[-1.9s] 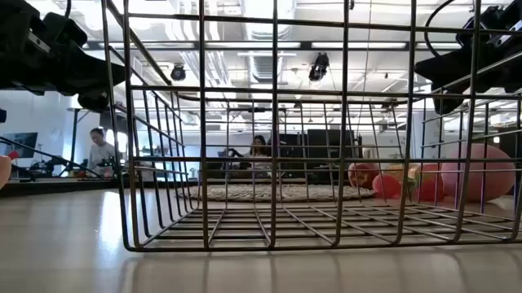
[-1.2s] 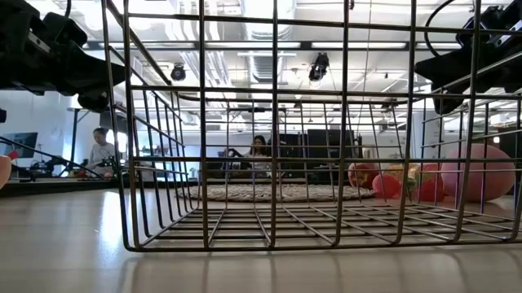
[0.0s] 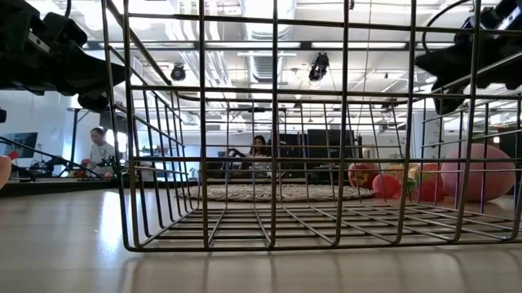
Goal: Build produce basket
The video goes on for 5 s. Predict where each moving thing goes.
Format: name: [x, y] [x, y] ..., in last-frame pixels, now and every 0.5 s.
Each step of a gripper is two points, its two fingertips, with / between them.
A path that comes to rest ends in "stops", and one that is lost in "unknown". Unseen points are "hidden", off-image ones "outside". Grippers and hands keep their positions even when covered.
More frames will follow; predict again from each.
wire basket: [323, 134] [323, 134] [323, 134] [323, 134] [323, 136] [324, 139] [307, 140] [280, 142] [277, 147] stops
robot's right gripper: [414, 69]/[414, 69] [404, 28]/[404, 29] [360, 70]/[360, 70] [353, 37]/[343, 48] [326, 28]/[315, 40] [278, 95]/[277, 102] [279, 116]/[279, 116] [284, 94]/[284, 94] [285, 132]/[285, 132] [286, 144]/[287, 144] [279, 124]/[284, 128]

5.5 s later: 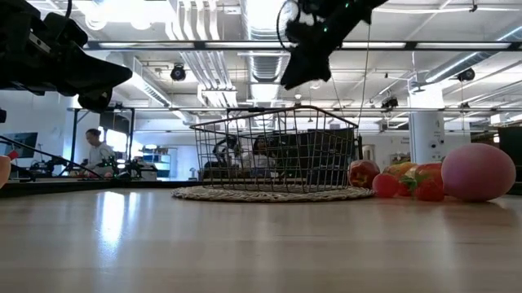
robot's left gripper: [129, 84]/[129, 83] [129, 84]/[129, 83] [130, 80]/[129, 79] [125, 14]/[124, 13] [148, 6]/[147, 5] [140, 82]/[141, 81] [21, 89]/[22, 87] outside outside outside outside
robot's right gripper: [281, 83]/[285, 87] [319, 24]/[314, 38] [340, 70]/[328, 86] [304, 113]/[293, 122] [310, 97]/[298, 106] [318, 108]/[305, 116] [322, 113]/[308, 119] stops

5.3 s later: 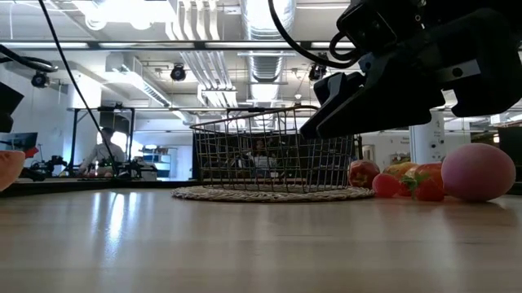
watermelon slice: [5, 169] [15, 158] [90, 71] [224, 82] [250, 128] [247, 153] [248, 166] stops
robot's left gripper: outside outside [74, 70]/[81, 64] [238, 77]/[243, 73] [227, 135]/[233, 135] [224, 154]/[231, 155] [225, 162]/[232, 163] [223, 158]/[234, 159] [218, 103]/[229, 100] [144, 61]/[149, 53] outside
robot's right gripper: [322, 111]/[307, 116] [350, 156]/[333, 157] [408, 143]/[386, 149] [418, 103]/[401, 111] [416, 122]/[399, 128] [417, 126]/[399, 130] [417, 126]/[399, 130] [417, 126]/[399, 131] [417, 138]/[401, 141] [402, 125]/[389, 130] [368, 83]/[358, 90]

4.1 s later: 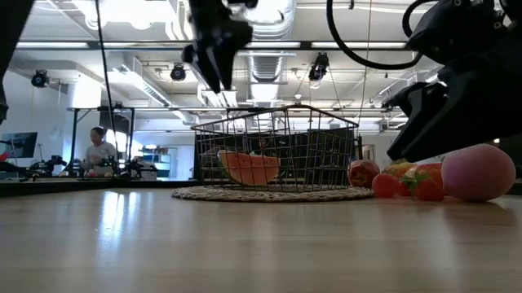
green apple: hidden hidden hidden hidden [44, 172] [78, 169] [102, 166] [104, 167] [129, 163] [124, 149] [133, 133]
robot's left gripper: [214, 89]/[223, 86] [99, 55]/[96, 42] outside outside outside [39, 202]/[18, 210] [63, 187]/[48, 195] [71, 186]/[59, 194] [84, 181]/[75, 189] [106, 176]/[102, 183] [80, 199]/[69, 212]
robot's right gripper: [412, 141]/[398, 143] [400, 122]/[387, 127] [362, 83]/[353, 89] [342, 92]/[337, 98] [333, 67]/[324, 80] [235, 108]/[226, 127] [114, 146]/[132, 153] [128, 152]/[145, 162] [119, 173]/[145, 190] [102, 141]/[128, 159] [115, 159]/[141, 161]

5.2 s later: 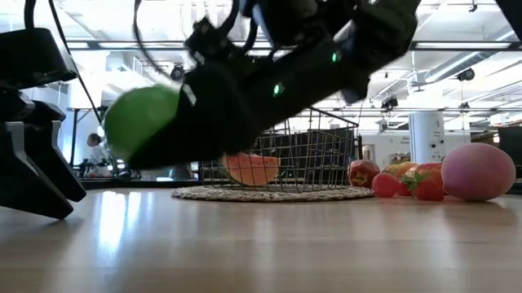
green apple: [144, 125] [237, 45] [268, 122] [271, 157] [277, 166] [280, 167] [283, 168] [280, 168] [285, 167] [298, 168] [299, 169]
robot's left gripper: [79, 199]/[68, 213] [94, 188]/[87, 200] [106, 175]/[103, 185] stops
robot's right gripper: [140, 140]/[162, 143] [238, 65]/[247, 68] [269, 138]/[276, 133] [277, 177]/[282, 168] [283, 184]/[289, 174] [293, 178]/[297, 166] [291, 159]/[292, 149] [277, 160]/[279, 156] [270, 129]/[268, 132] [275, 142]/[274, 142] [301, 133]/[300, 134]

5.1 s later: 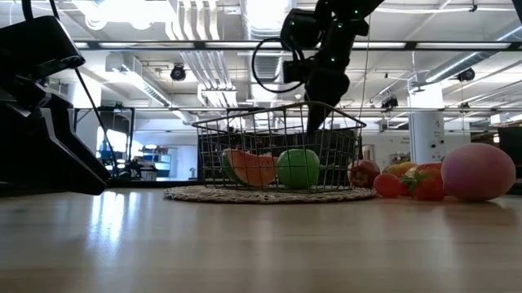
wire basket: [280, 148] [280, 148] [275, 149] [271, 150] [264, 150] stops
watermelon slice: [250, 168] [250, 168] [247, 167] [244, 167] [240, 168] [238, 168] [236, 168] stops
green apple: [299, 169] [300, 169] [297, 167] [294, 164] [280, 149] [268, 145] [268, 157] [268, 169] stops
robot's left gripper: [107, 178]/[104, 188] [106, 178]/[104, 189] [107, 178]/[104, 189] [107, 178]/[104, 189] [108, 178]/[106, 189] [109, 178]/[107, 189] [111, 178]/[109, 188] [111, 178]/[109, 188] [111, 178]/[109, 188] [112, 178]/[111, 187] [121, 166]/[123, 173]
robot's right gripper: [310, 135]/[309, 136] [304, 147]/[303, 147] [301, 149]/[301, 149] [296, 144]/[296, 143] [275, 129]/[275, 129] [271, 128]/[271, 128] [267, 143]/[267, 143] [270, 153]/[270, 153] [268, 144]/[271, 142] [296, 91]/[297, 89] [371, 52]/[369, 54]

